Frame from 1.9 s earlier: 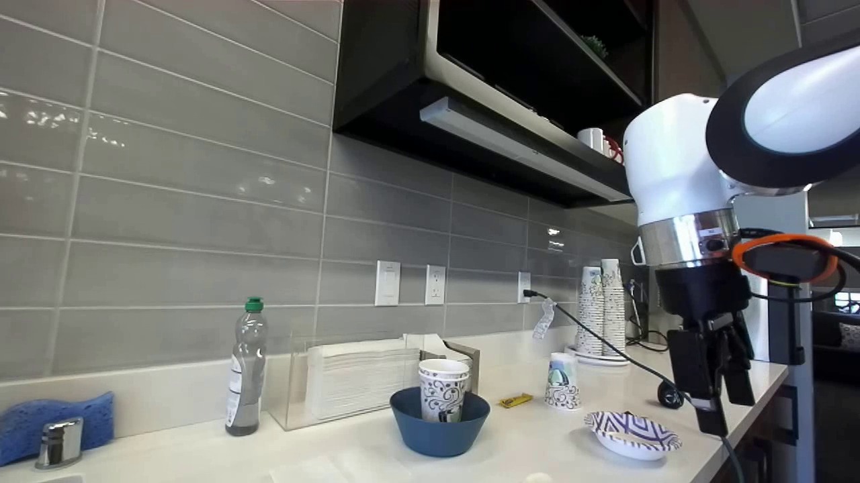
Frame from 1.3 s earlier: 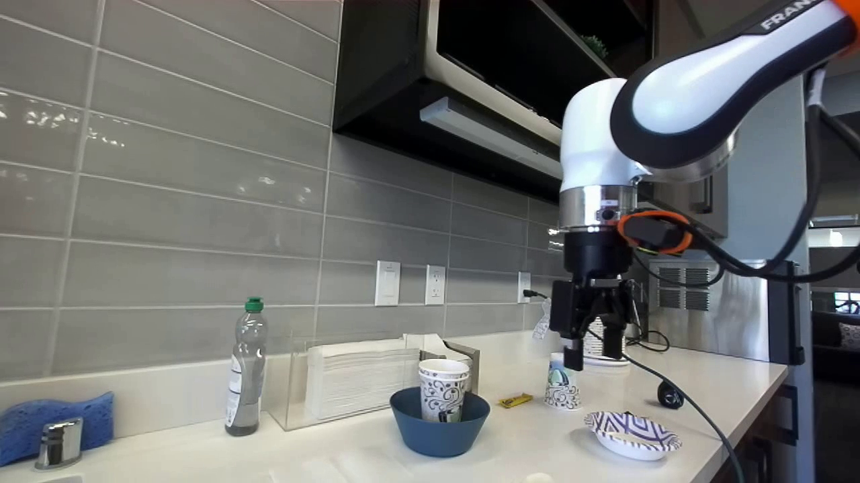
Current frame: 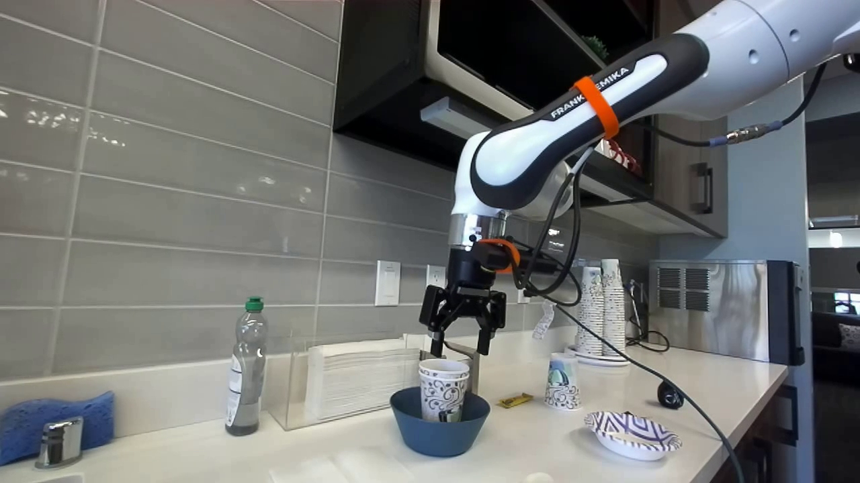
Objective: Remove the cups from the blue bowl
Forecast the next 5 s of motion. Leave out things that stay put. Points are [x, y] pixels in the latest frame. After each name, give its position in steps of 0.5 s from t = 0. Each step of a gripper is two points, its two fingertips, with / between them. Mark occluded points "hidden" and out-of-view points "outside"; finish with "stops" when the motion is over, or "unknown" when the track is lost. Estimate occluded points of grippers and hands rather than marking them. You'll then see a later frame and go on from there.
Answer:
patterned paper cup: [443, 396] [443, 396] [443, 396] [442, 396] [438, 396] [434, 394] [427, 374] [430, 350] [430, 323] [446, 296] [488, 312]
patterned paper cup: [442, 404] [442, 404] [442, 404] [441, 404] [436, 404] [432, 402] [423, 399] stops
gripper: [481, 353]/[438, 355] [485, 347]/[444, 347] [485, 358]/[443, 357] [482, 362]/[440, 359] [469, 372]/[445, 370] [458, 372]/[457, 372] [451, 356]/[450, 356] [459, 327]/[457, 327] [458, 306]/[456, 306] [470, 276]/[468, 275] [516, 290]/[514, 289]

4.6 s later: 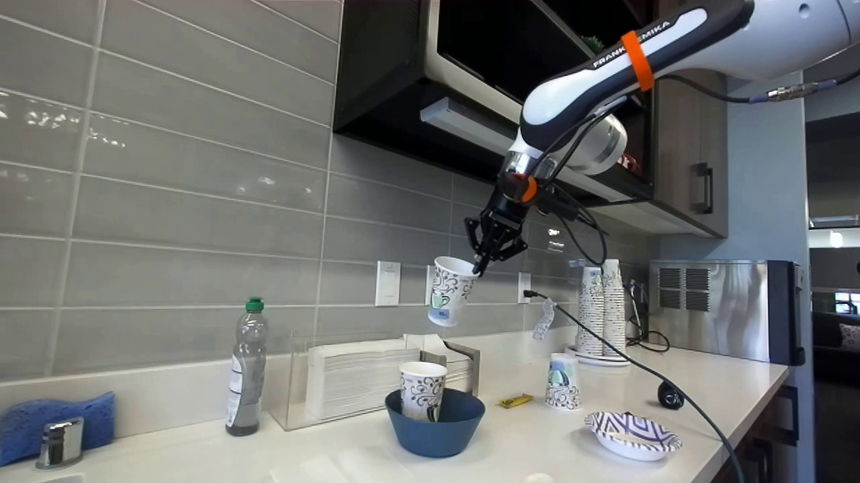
patterned paper cup: [450, 291] [497, 317] [517, 354] [530, 393] [532, 413] stops
gripper: [478, 275]/[476, 275] [525, 297]/[523, 296] [550, 331]/[548, 331] [557, 367]/[555, 367] [561, 392]/[552, 390] [561, 371]/[525, 364] [540, 335]/[491, 327] [511, 347]/[464, 339] [486, 367]/[440, 361] [465, 381]/[431, 376] [451, 379]/[440, 378]

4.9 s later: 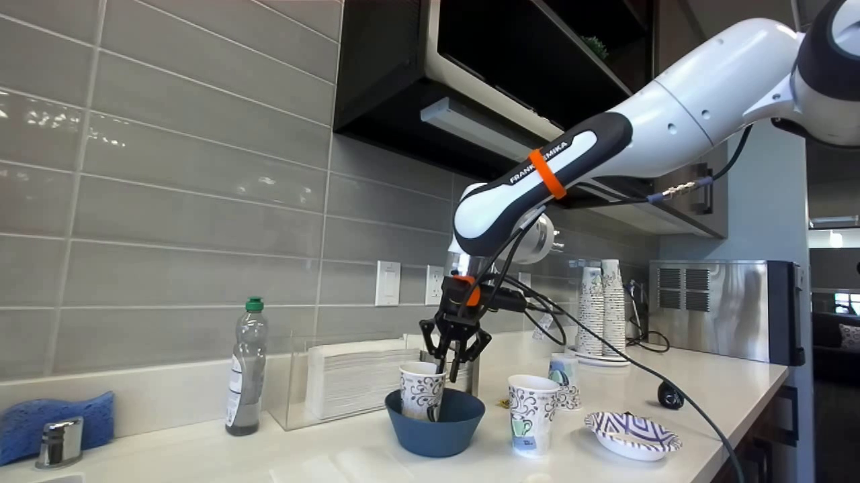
patterned paper cup: [422, 398] [419, 378] [422, 345] [452, 312] [491, 309] [516, 328] [530, 344] [532, 353] [533, 355] [534, 366] [533, 386]
gripper: [453, 380]/[439, 378] [444, 368]/[443, 367] [442, 323]/[441, 323] [476, 289]/[474, 289] [520, 287]/[519, 287] [545, 305]/[543, 304] [555, 321]/[553, 321] [557, 328]/[555, 327] [558, 330]/[556, 330] [562, 333]/[558, 332] [576, 327]/[545, 321]

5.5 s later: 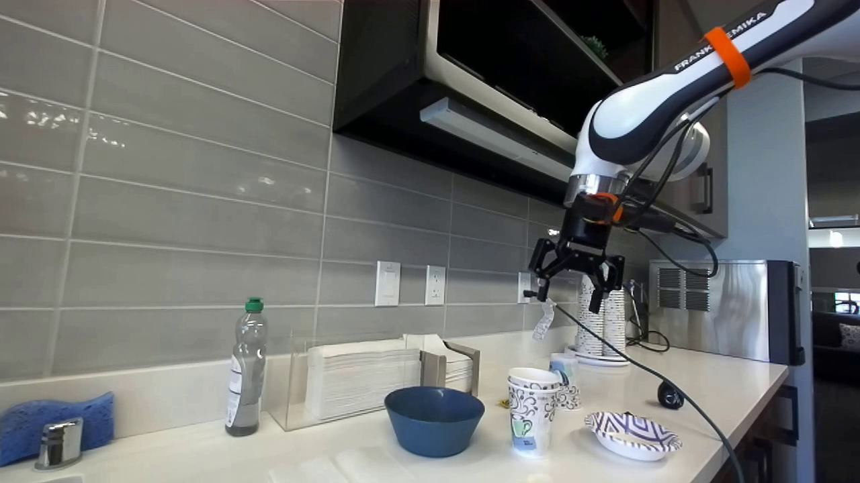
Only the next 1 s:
gripper: [592, 312]/[543, 302] [608, 298]/[564, 291] [622, 294]/[579, 289]

